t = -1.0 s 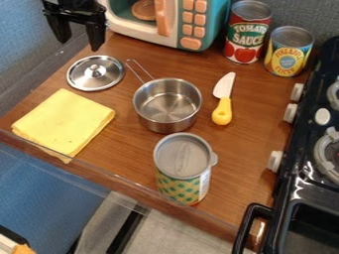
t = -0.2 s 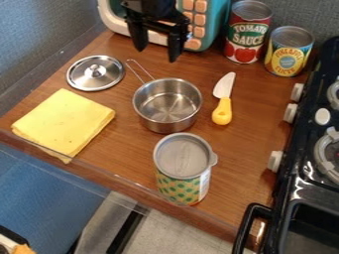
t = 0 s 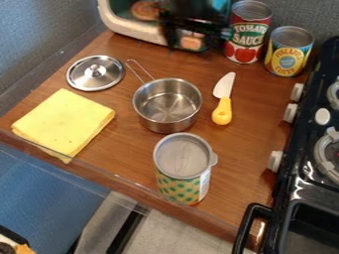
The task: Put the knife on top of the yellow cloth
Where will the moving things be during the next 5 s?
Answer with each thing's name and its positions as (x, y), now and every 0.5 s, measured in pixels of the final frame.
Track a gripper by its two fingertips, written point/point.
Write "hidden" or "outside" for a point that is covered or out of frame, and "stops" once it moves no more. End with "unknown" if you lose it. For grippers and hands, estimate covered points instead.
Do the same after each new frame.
toy knife with yellow handle: (224, 99) (224, 99) (224, 99) (224, 99) (224, 99) (224, 99) (225, 99) (239, 74) (190, 27) (101, 66) (59, 94)
black robot gripper: (171, 49)/(208, 57) (240, 95)/(284, 108) (247, 113)/(288, 128) (233, 106)/(274, 118) (222, 106)/(262, 117) (212, 108)/(252, 118) (211, 113)/(240, 121) (225, 90)/(251, 95) (177, 41)/(201, 48) (82, 78)/(102, 87) (36, 104)/(53, 113)

